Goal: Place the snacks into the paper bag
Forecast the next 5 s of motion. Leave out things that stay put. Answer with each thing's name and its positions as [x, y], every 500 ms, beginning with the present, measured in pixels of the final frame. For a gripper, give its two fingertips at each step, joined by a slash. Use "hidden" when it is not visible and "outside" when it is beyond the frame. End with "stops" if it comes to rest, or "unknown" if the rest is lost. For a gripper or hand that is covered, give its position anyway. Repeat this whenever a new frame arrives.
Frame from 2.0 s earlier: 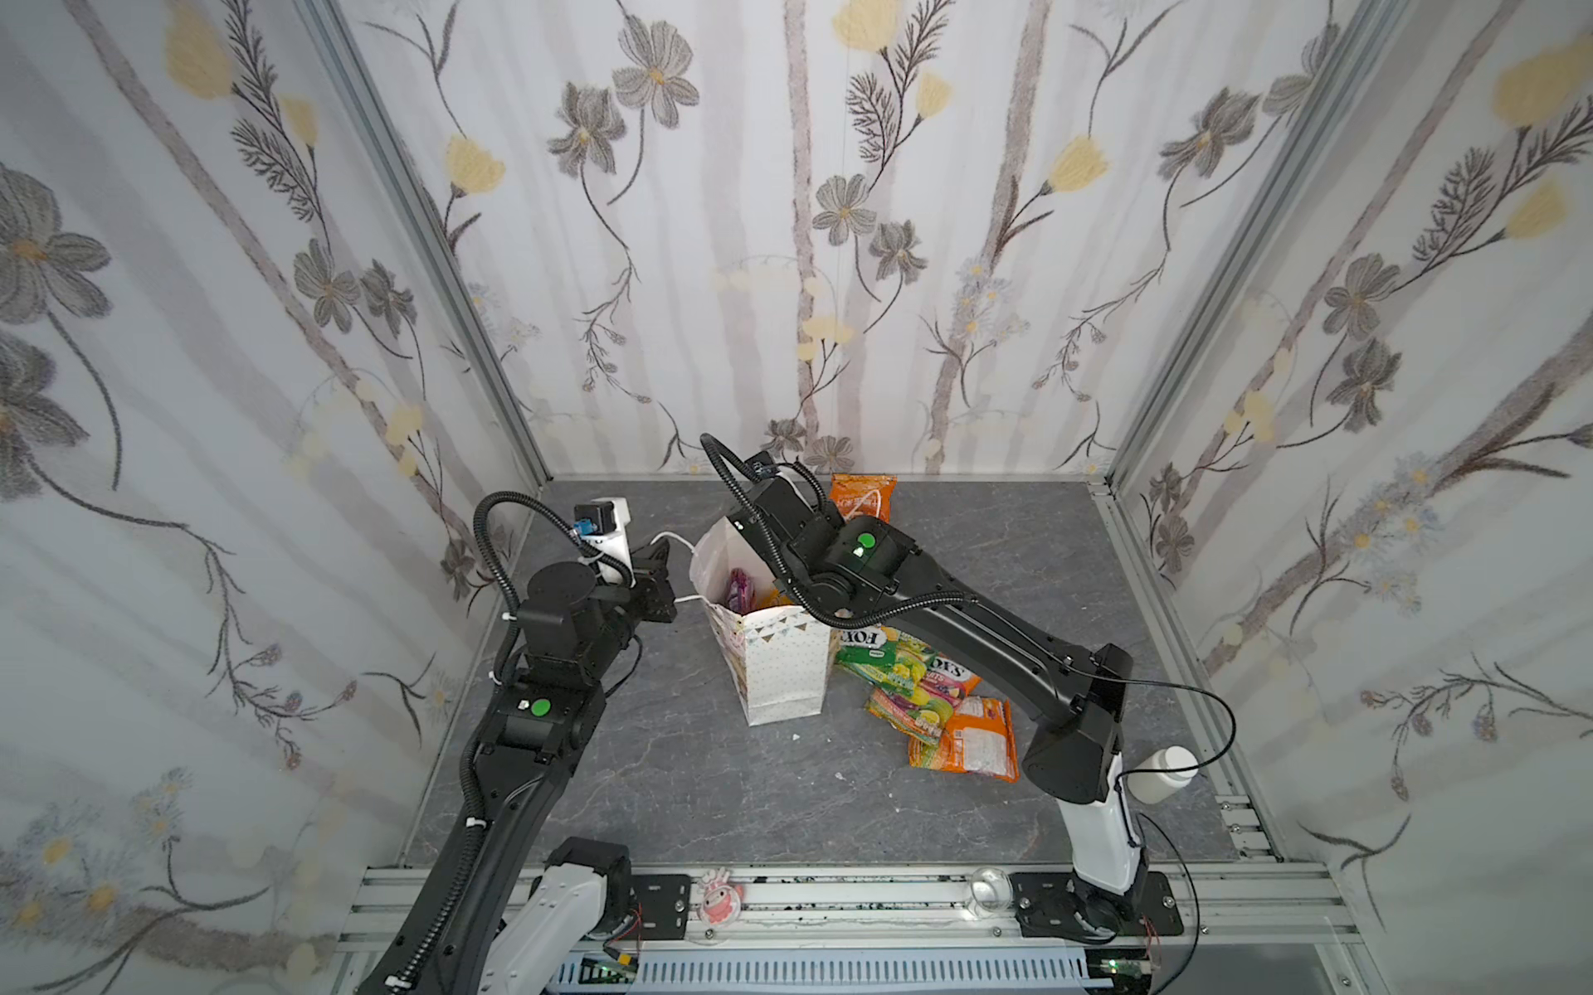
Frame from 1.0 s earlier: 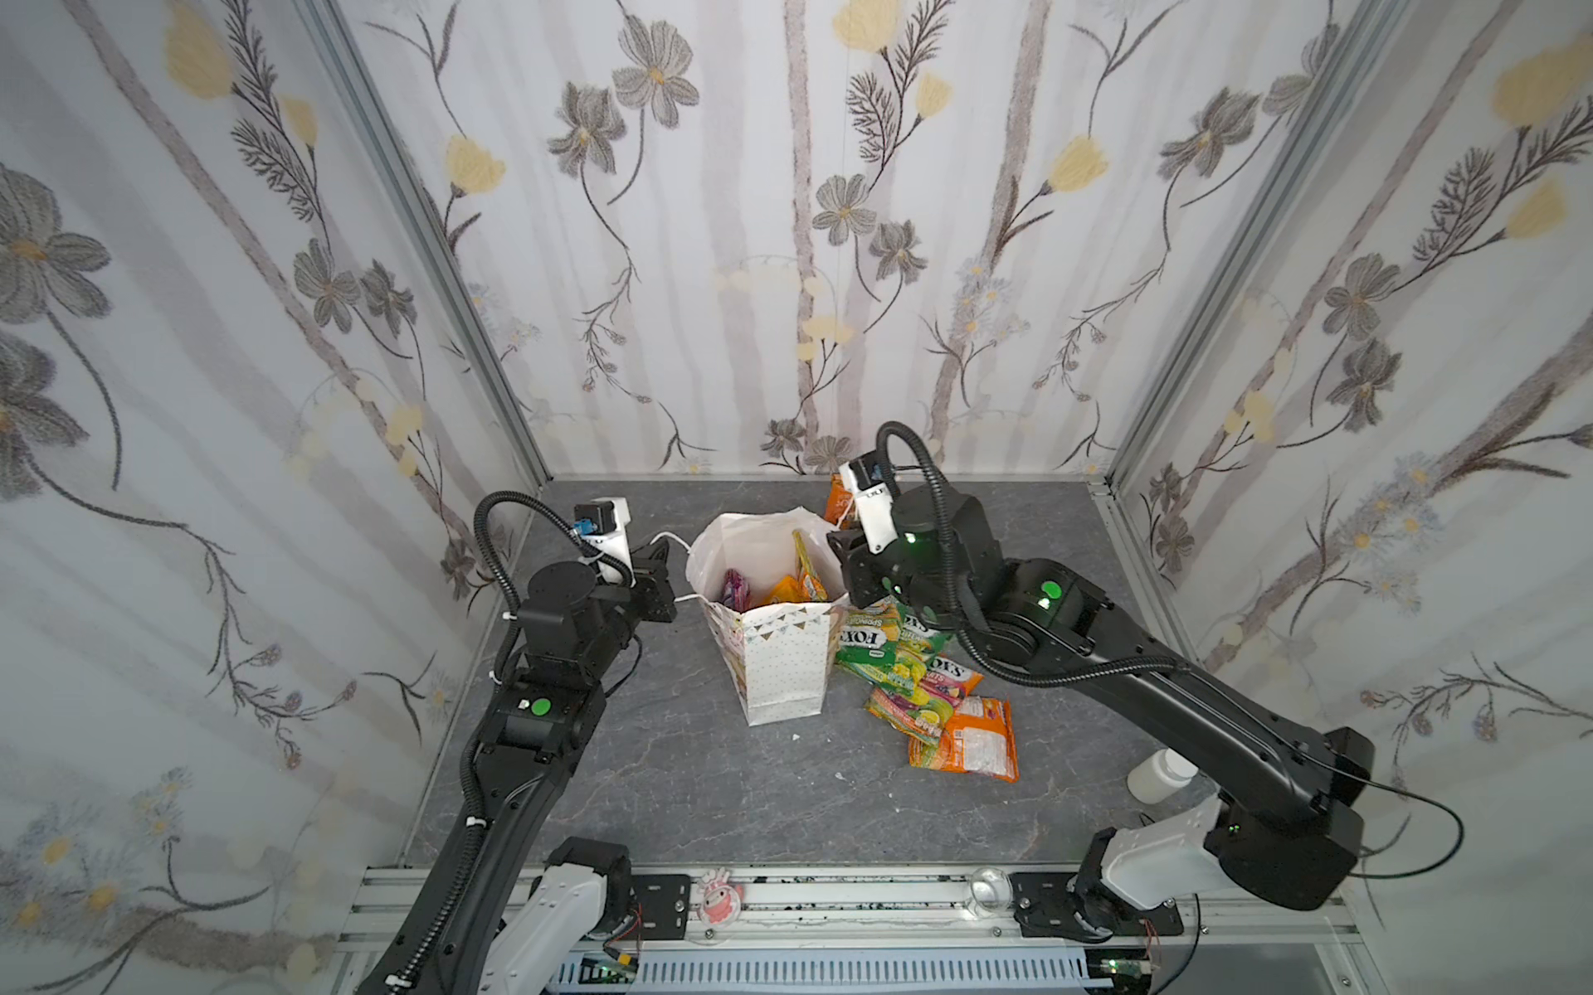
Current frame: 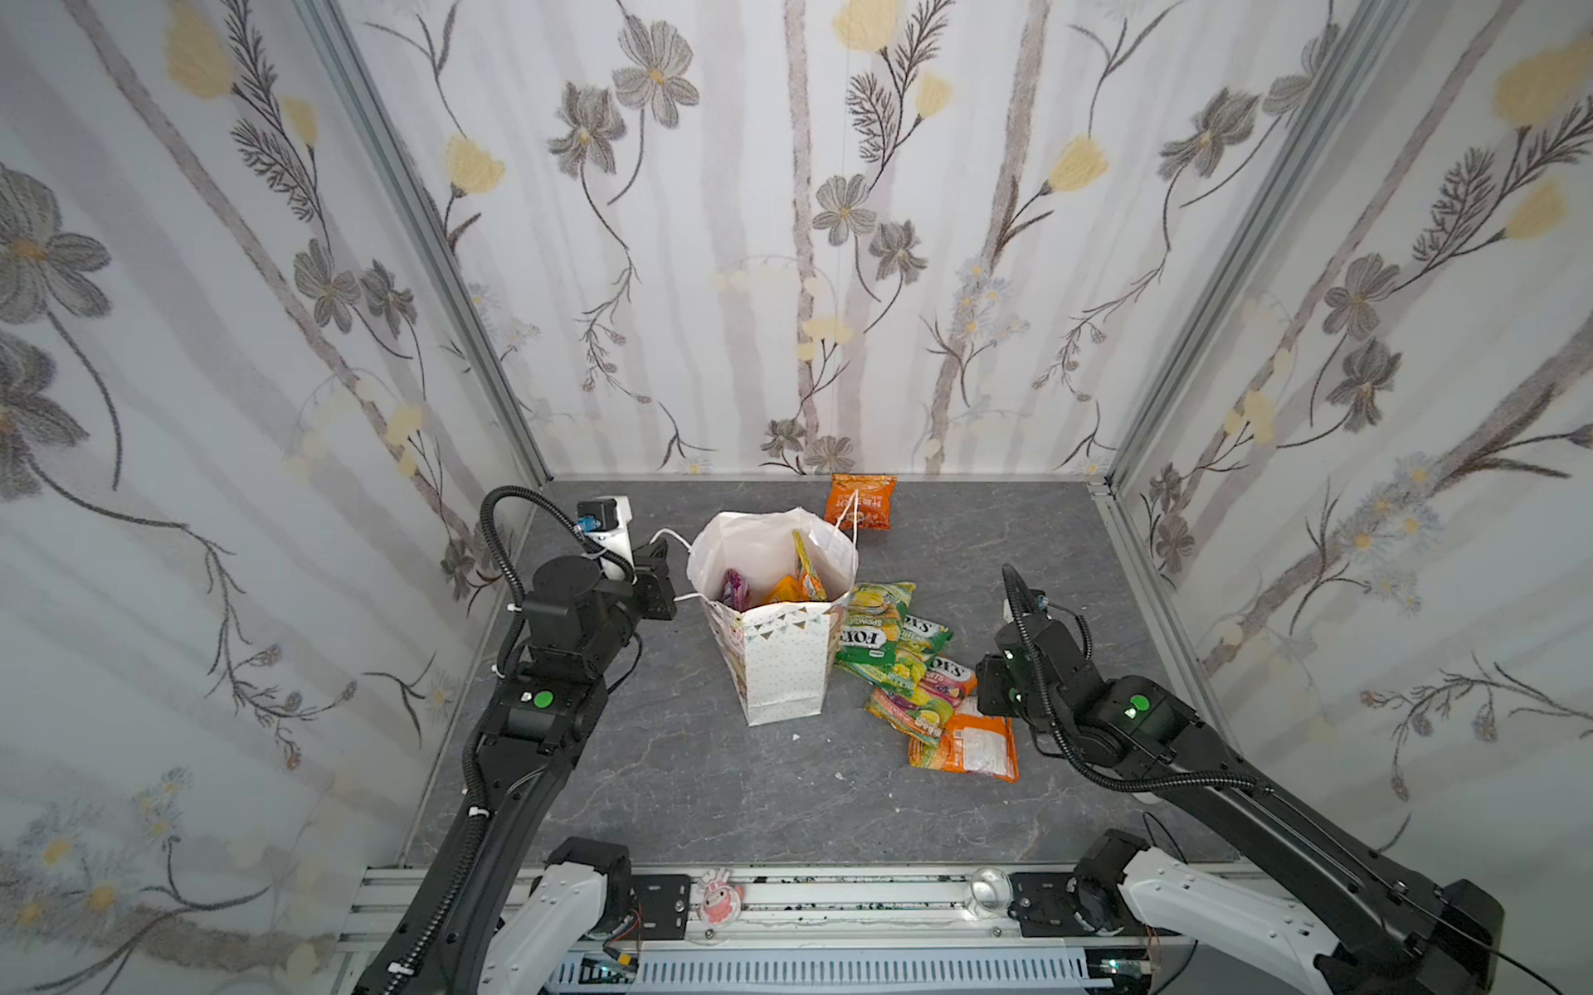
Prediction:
orange and white snack packet: [963, 736] [963, 736] [963, 736] [963, 736] [963, 736] [964, 735] [973, 722] [998, 688] [977, 639] [955, 587] [936, 535]
robot's right gripper: [978, 669]/[999, 671] [997, 719]/[1022, 725] [1001, 726]/[1023, 736] [1009, 725]/[1026, 735] [1003, 732]/[1016, 738] [1011, 733]/[1012, 734] [1012, 708]/[1013, 708] [1004, 660]/[1005, 660] [985, 620]/[986, 621] [967, 556]/[967, 556] [944, 506]/[945, 506]

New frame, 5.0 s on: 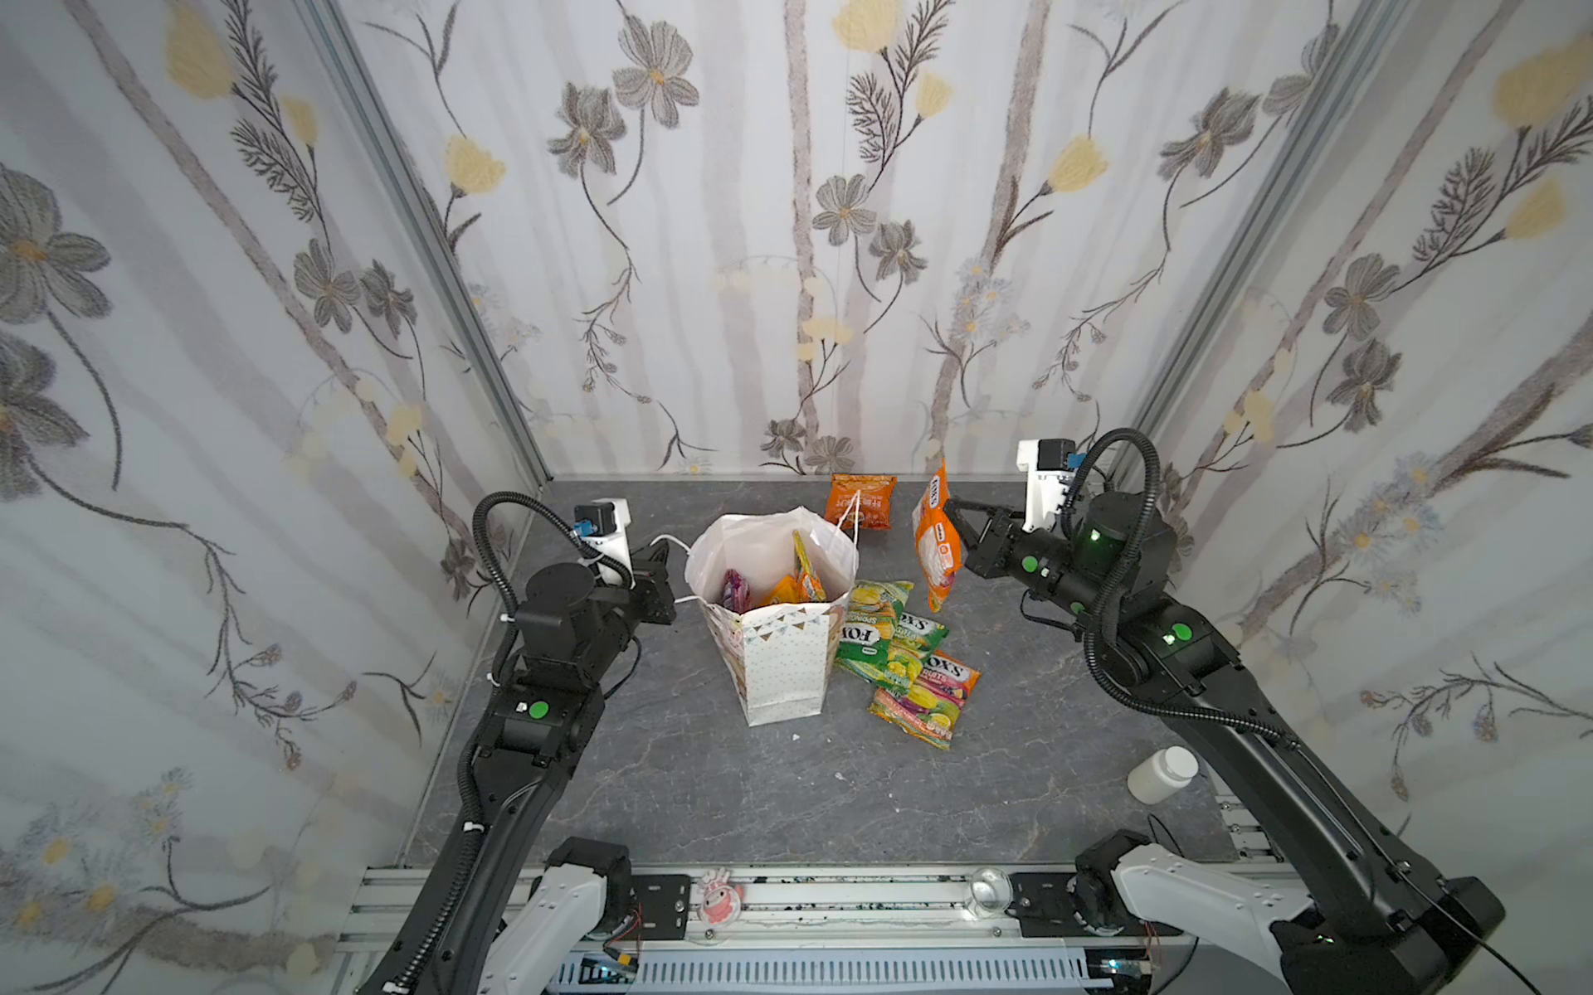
orange and white snack packet: [936, 535] [904, 509] [871, 475] [828, 462] [779, 518] [766, 559] [771, 580] [774, 602] [774, 628] stops
robot's right gripper: [944, 506]/[945, 506] [909, 479]/[910, 478] [881, 436]/[881, 436] [840, 413]/[841, 413] [778, 470]/[779, 470] [758, 514]/[759, 513] [762, 520]/[763, 520] [777, 576]/[777, 575] [775, 599]/[775, 598] [767, 598]/[768, 591] [761, 583]/[763, 570]

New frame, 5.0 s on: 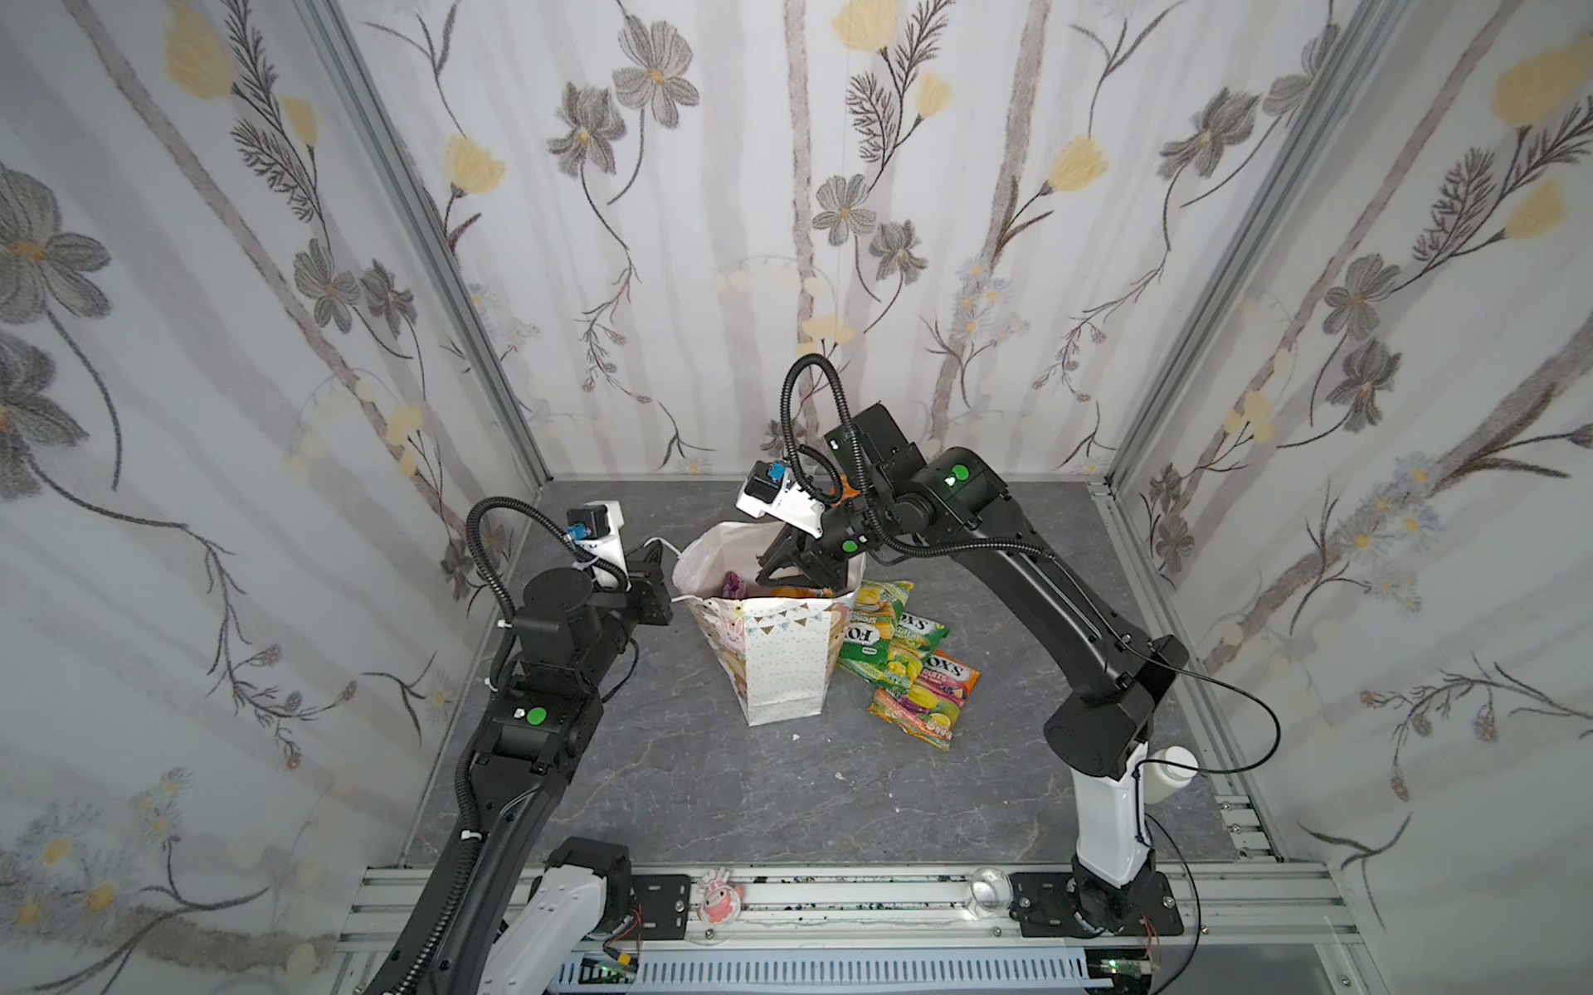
robot's left gripper: [656, 544]/[659, 544] [654, 545]/[656, 545] [643, 537]/[645, 537] [619, 543]/[622, 543] [618, 546]/[621, 546] [633, 543]/[636, 543] stops
robot's right gripper: [760, 582]/[763, 568] [787, 548]/[796, 532] [934, 593]/[957, 586] [966, 651]/[996, 656] [970, 690]/[1000, 702] [949, 725]/[976, 736] [941, 731]/[968, 740] [932, 736]/[959, 743] [941, 737]/[960, 744] [947, 731]/[947, 732] [949, 700]/[950, 700]

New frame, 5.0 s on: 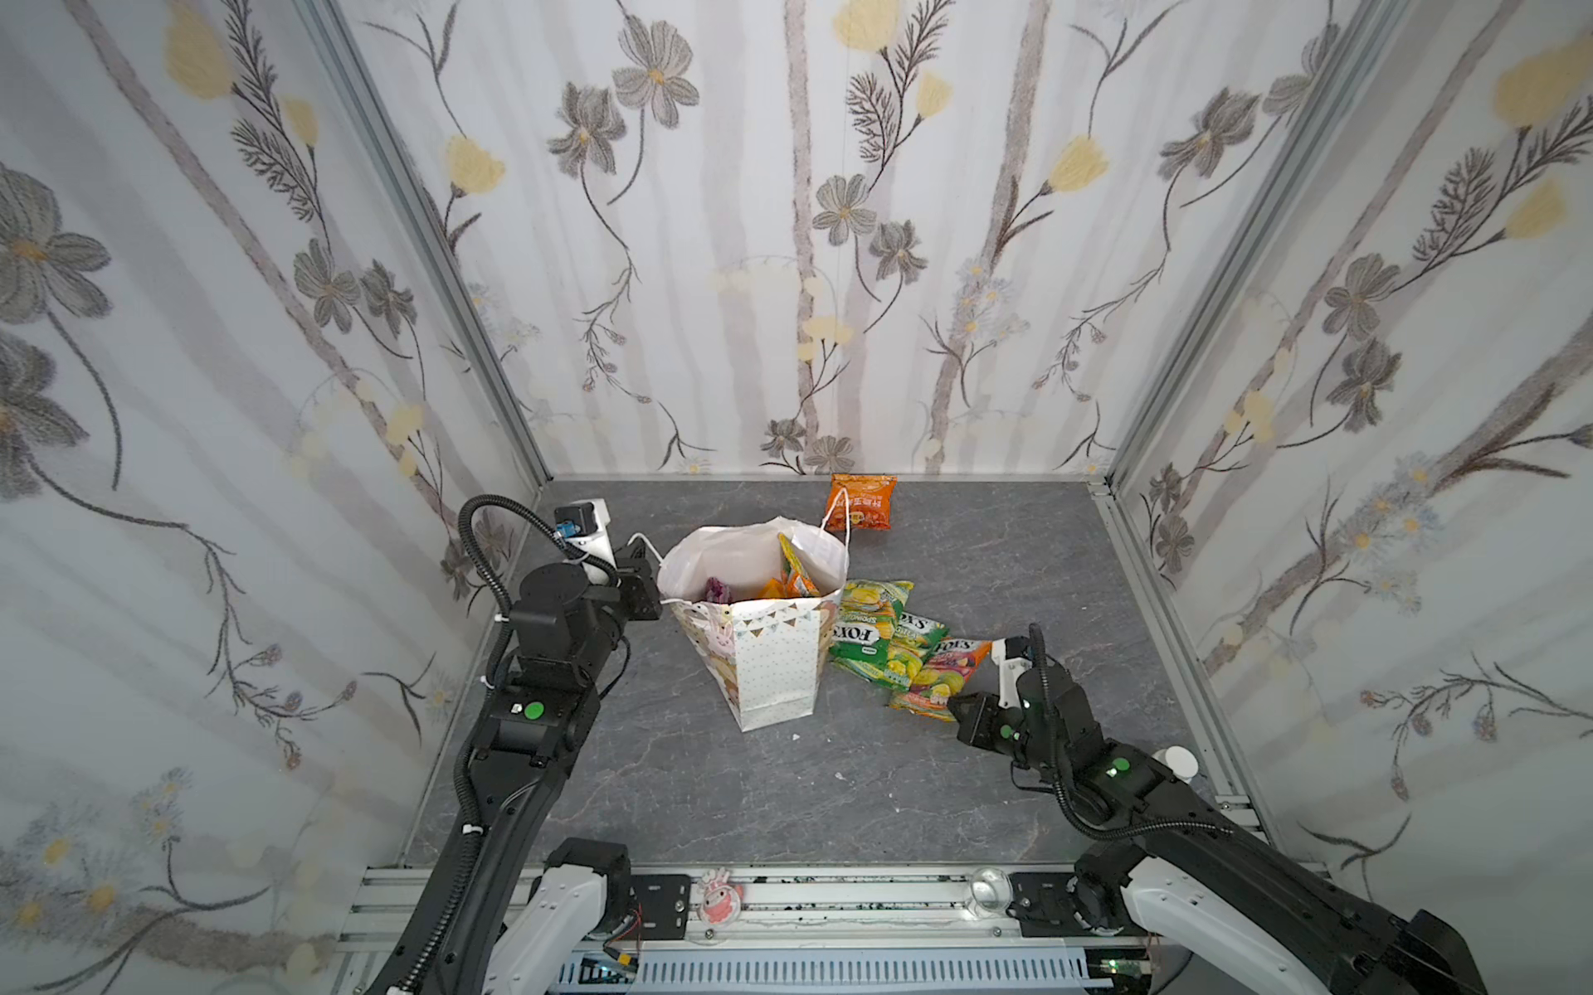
pink, yellow and orange snack packet: [941, 679] [941, 677] [932, 623] [936, 577] [913, 547] [866, 500] [791, 502] [744, 528] [732, 551] stops
robot's right gripper: [949, 703]/[949, 703] [954, 664]/[955, 664] [954, 602]/[954, 602] [947, 565]/[948, 565] [931, 530]/[931, 530] [893, 468]/[894, 468] [816, 438]/[817, 438] [748, 494]/[748, 494] [747, 513]/[748, 513] stops

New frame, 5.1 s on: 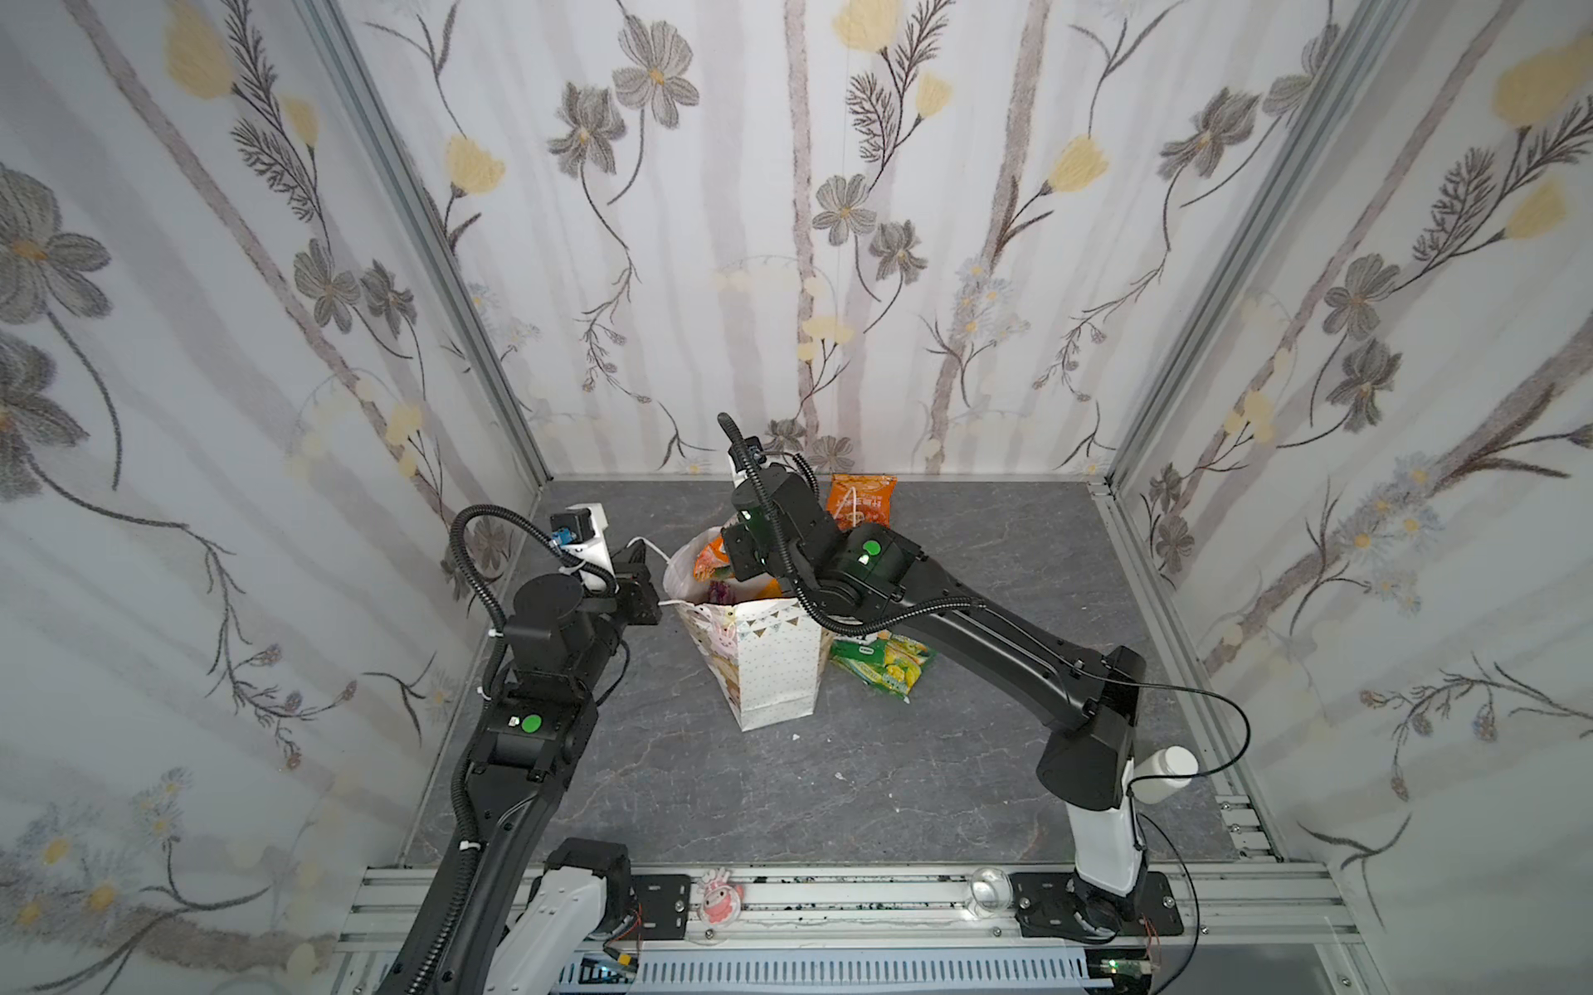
pink, yellow and orange snack packet: [722, 557] [717, 568] [742, 590] stops
robot's left gripper: [639, 544]/[642, 544] [638, 545]/[640, 545] [635, 545]/[637, 545] [634, 518]/[636, 518] [626, 532]/[629, 532] [610, 528]/[630, 524] [612, 558]/[638, 553] [631, 553]/[638, 552] stops
robot's right gripper: [744, 515]/[744, 515] [736, 524]/[738, 523] [702, 523]/[730, 510] [747, 551]/[775, 532] [869, 580]/[902, 567] [918, 620]/[952, 621] [922, 664]/[954, 668] [911, 701]/[939, 709] [905, 700]/[930, 708] [898, 695]/[920, 705] [892, 688]/[912, 698]

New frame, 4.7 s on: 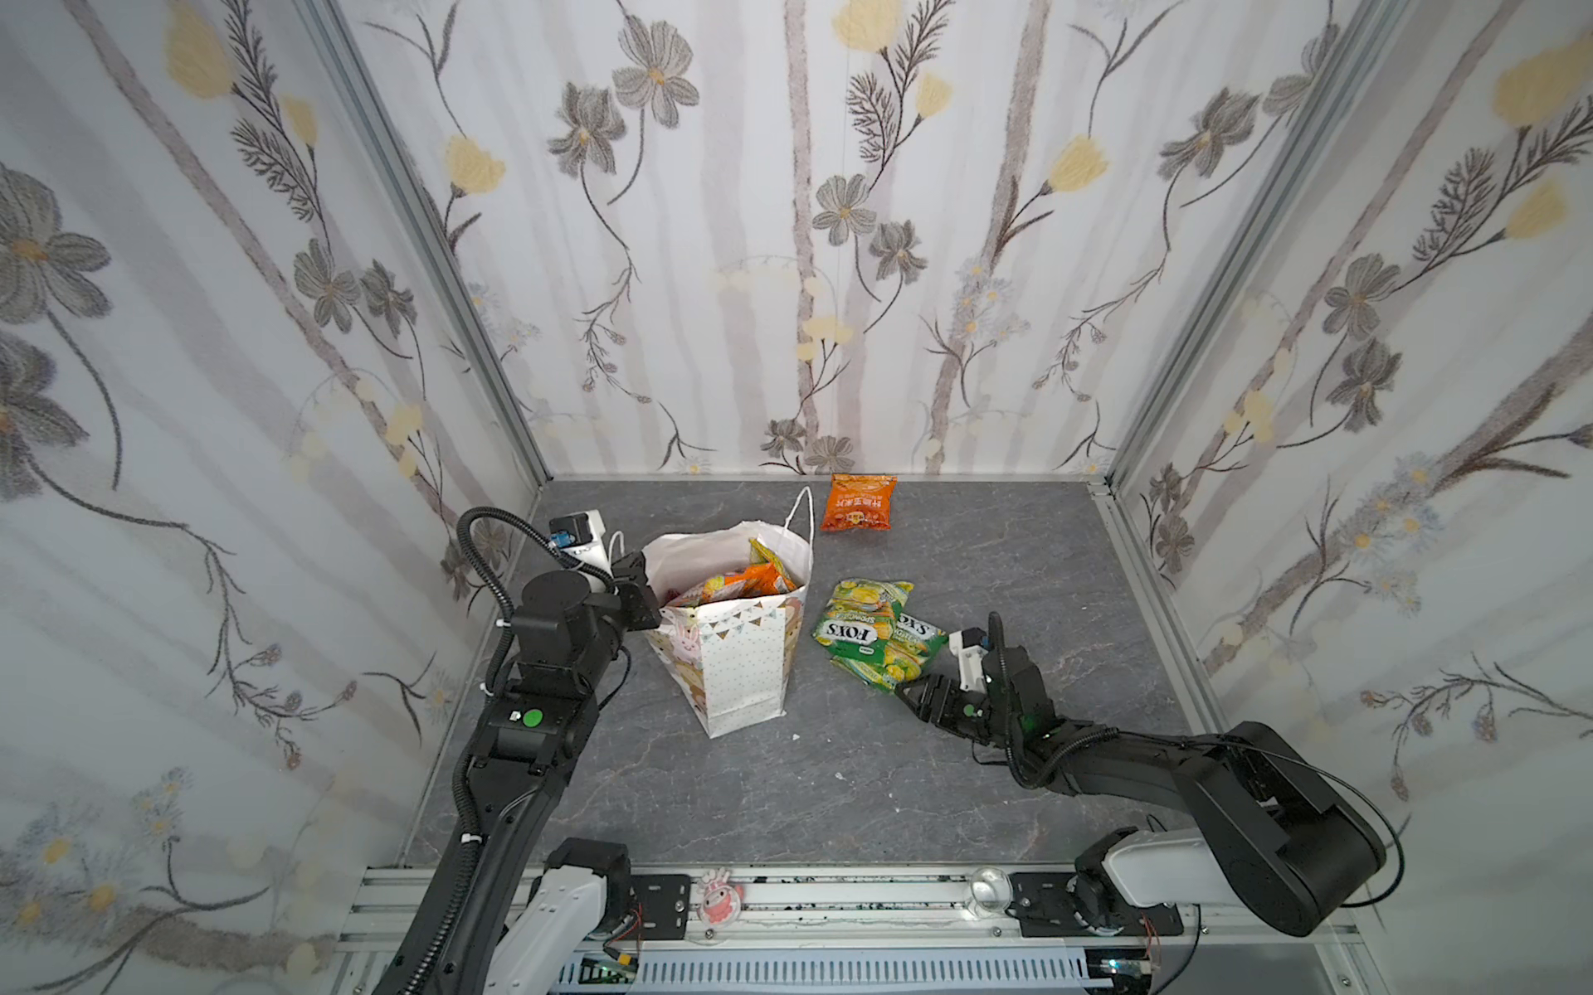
green snack packet: [896, 649] [894, 649] [896, 653] [896, 654] [892, 608] [872, 588] [827, 569] [765, 549] [717, 544] [716, 570] [719, 591]
robot's right gripper: [896, 691]/[917, 701] [892, 689]/[910, 697] [900, 688]/[901, 688] [915, 652]/[915, 652] [920, 598]/[920, 598] [892, 584]/[892, 584] [849, 555]/[850, 555] [780, 532]/[781, 532] [725, 520]/[725, 520] [725, 544]/[726, 543] [723, 565]/[723, 565]

